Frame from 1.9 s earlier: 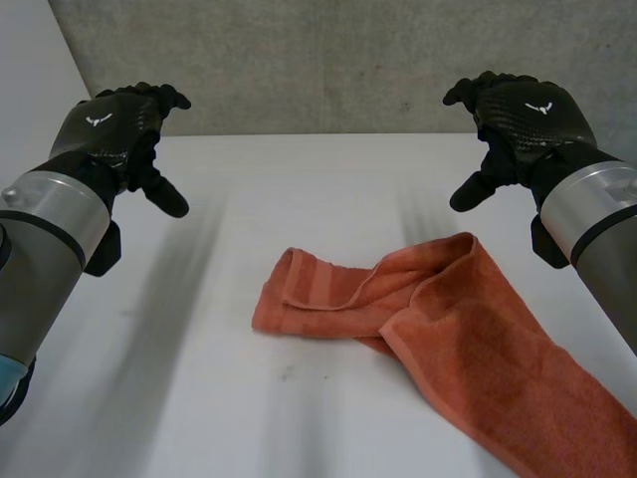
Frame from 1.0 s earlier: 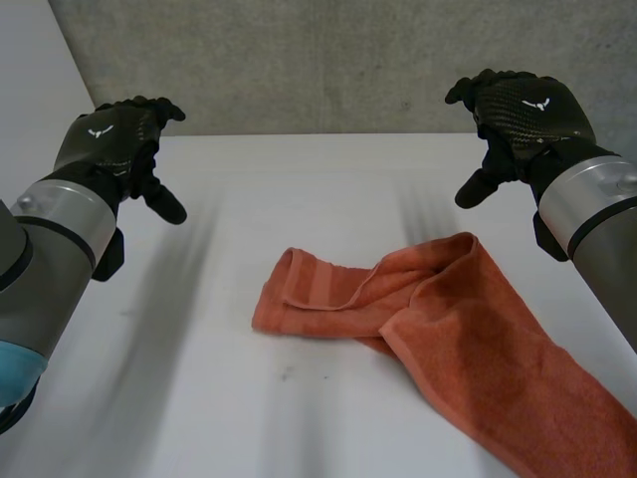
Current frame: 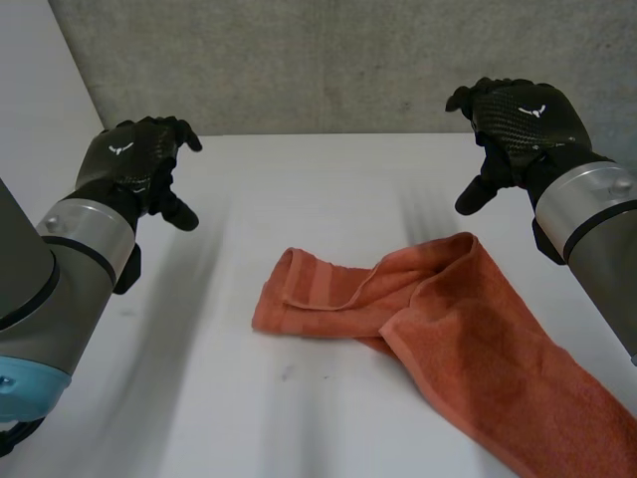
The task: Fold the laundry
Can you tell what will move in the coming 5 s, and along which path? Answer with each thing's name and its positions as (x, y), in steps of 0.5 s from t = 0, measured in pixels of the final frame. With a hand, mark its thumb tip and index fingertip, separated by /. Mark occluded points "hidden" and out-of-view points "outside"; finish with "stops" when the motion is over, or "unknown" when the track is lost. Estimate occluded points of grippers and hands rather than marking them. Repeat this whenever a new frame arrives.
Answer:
orange towel: (472, 349) (472, 349) (472, 349) (474, 349) (473, 349) (477, 348) (479, 348) (478, 348) (449, 331) (393, 151) (346, 200)
left robot hand: (192, 225)/(198, 148) (249, 261)/(261, 196) (306, 297)/(324, 243) (344, 310)/(367, 265) (357, 302)/(376, 260) (314, 256)/(328, 210) (322, 263)/(339, 204) (348, 296)/(361, 259) (302, 237)/(313, 209) outside (192, 240)/(201, 211)
right robot hand: (461, 209)/(449, 110) (464, 266)/(445, 183) (466, 322)/(442, 257) (491, 356)/(461, 303) (495, 365)/(461, 316) (505, 336)/(471, 285) (520, 344)/(483, 297) (506, 356)/(472, 312) (517, 339)/(482, 293) outside (488, 281)/(454, 242)

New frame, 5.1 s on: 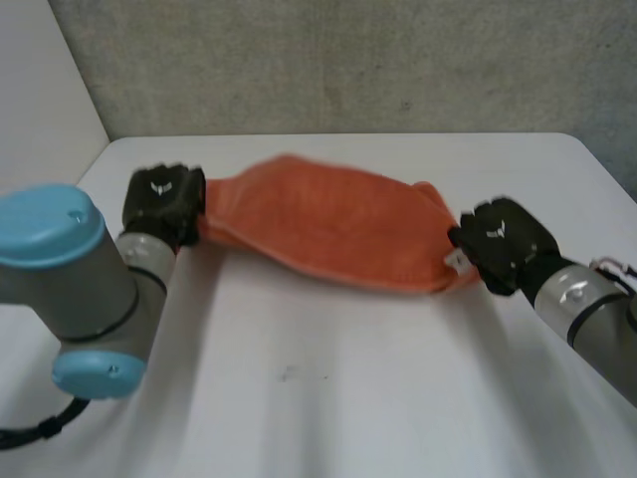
orange towel: (337, 223) (353, 245) (360, 262) (354, 259) (344, 253) (348, 250) (357, 261) (351, 246) (329, 55) (351, 251) (354, 241)
left robot hand: (192, 240)/(201, 211) (186, 224)/(196, 194) (181, 212)/(190, 185) (187, 242)/(195, 207) (196, 282)/(202, 236) (191, 311)/(200, 269) (171, 332)/(188, 298) (138, 345)/(169, 299) outside (174, 269)/(185, 232) (146, 264)/(158, 225)
right robot hand: (488, 281)/(454, 242) (504, 308)/(489, 233) (481, 349)/(466, 282) (504, 319)/(492, 266) (539, 272)/(529, 234) (578, 256)/(567, 225) (609, 281)/(590, 251) (598, 361)/(558, 333) outside (515, 287)/(495, 250) (556, 257)/(542, 225)

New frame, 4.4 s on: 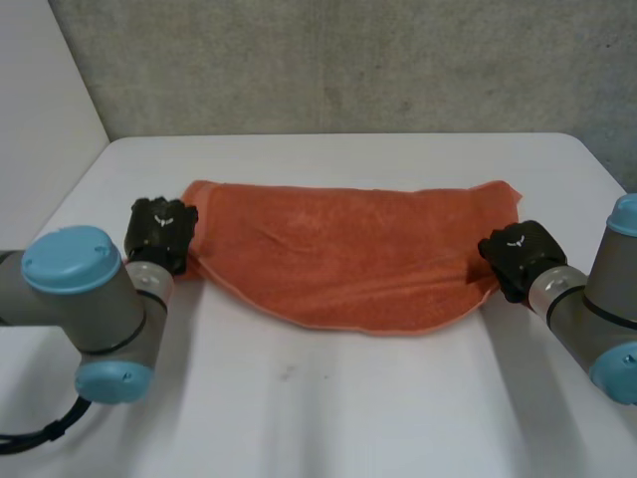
orange towel: (350, 253) (353, 243) (356, 234) (357, 232) (354, 243) (351, 254) (354, 262) (365, 268) (376, 275) (376, 279) (375, 281)
left robot hand: (180, 270)/(190, 233) (151, 265)/(164, 226) (123, 260)/(137, 219) (114, 259)/(129, 218) (135, 265)/(149, 225) (156, 271)/(169, 233) (176, 267)/(189, 229) (194, 248)/(209, 209) (211, 229)/(228, 189) (201, 222)/(221, 141) (200, 254)/(214, 155)
right robot hand: (507, 293)/(486, 255) (548, 263)/(532, 230) (589, 233)/(579, 204) (603, 227)/(593, 200) (575, 257)/(559, 226) (546, 288)/(525, 253) (536, 299)/(511, 258) (551, 283)/(528, 232) (567, 266)/(545, 206) (577, 282)/(554, 204) (581, 324)/(562, 262)

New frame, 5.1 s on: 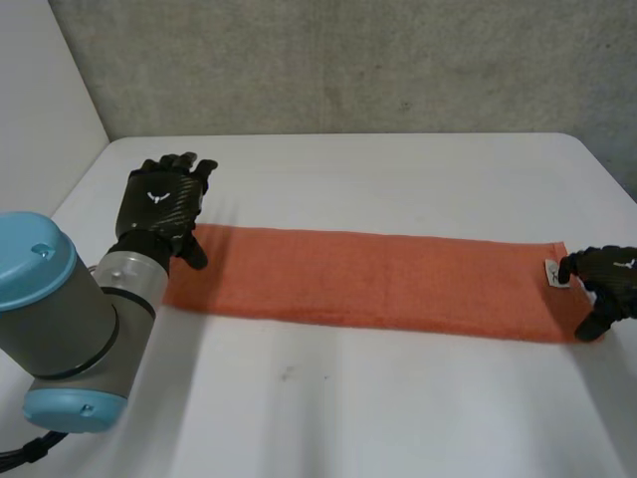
orange towel: (375, 281) (387, 282) (399, 283) (412, 289) (398, 290) (398, 290) (394, 289) (347, 281) (322, 288) (320, 290) (323, 286)
left robot hand: (201, 264)/(213, 164) (200, 264)/(212, 165) (199, 265)/(211, 166) (193, 263)/(203, 163) (180, 260)/(188, 161) (184, 266)/(193, 169) (186, 269)/(195, 171) (170, 253)/(177, 153) (184, 258)/(192, 156) (230, 276)/(246, 183) (227, 273)/(242, 178)
right robot hand: (581, 335)/(563, 279) (609, 327)/(596, 285) (635, 320)/(629, 291) (523, 260)/(500, 226) (305, 287)/(269, 243) (470, 265)/(463, 228) (480, 261)/(473, 235) (356, 244)/(338, 209) (277, 275)/(241, 195) (397, 325)/(373, 268) (434, 302)/(414, 258)

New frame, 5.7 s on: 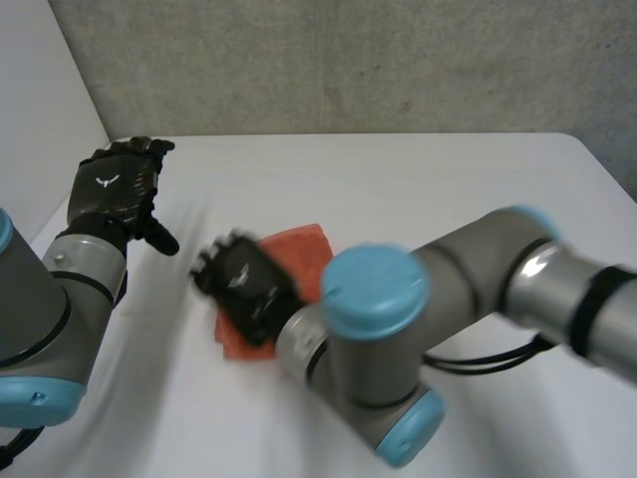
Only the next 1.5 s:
left robot hand: (173, 250)/(171, 146) (209, 293)/(214, 200) (194, 252)/(188, 139) (138, 151)/(110, 0)
right robot hand: (251, 338)/(197, 278) (304, 307)/(266, 237) (413, 229)/(399, 129) (529, 138)/(538, 4)

